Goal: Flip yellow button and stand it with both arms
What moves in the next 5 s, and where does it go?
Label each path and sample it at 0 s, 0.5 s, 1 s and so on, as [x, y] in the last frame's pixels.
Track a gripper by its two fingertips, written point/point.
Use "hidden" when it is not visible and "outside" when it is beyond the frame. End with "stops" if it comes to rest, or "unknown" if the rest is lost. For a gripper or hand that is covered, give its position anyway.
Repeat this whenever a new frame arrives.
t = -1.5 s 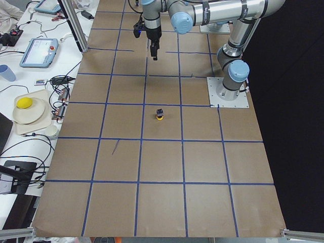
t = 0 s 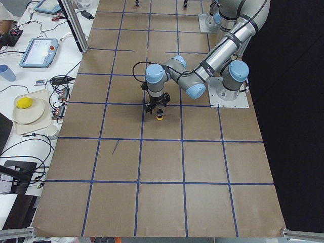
yellow push button with black body: [160, 114] [160, 114] [160, 114] [159, 115] [158, 108] [157, 94] [158, 65] hidden hidden hidden hidden
robot gripper: [151, 113]/[165, 106] [153, 114]/[165, 108] [154, 116]/[165, 109] [156, 115]/[163, 112] [156, 108]/[161, 106] [154, 95]/[159, 93] [156, 66]/[160, 64] [158, 42]/[162, 40] [162, 21]/[166, 20] [164, 6]/[168, 5] [164, 5]/[168, 4]

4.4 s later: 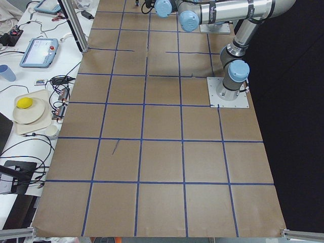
robot gripper: [164, 6]/[168, 5] [164, 5]/[168, 4] [165, 4]/[169, 3] [165, 4]/[169, 3] [165, 4]/[169, 3] [166, 4]/[170, 2] [166, 4]/[170, 2] [164, 7]/[166, 2] [162, 11]/[163, 2] [158, 21]/[159, 13] [153, 32]/[154, 26]

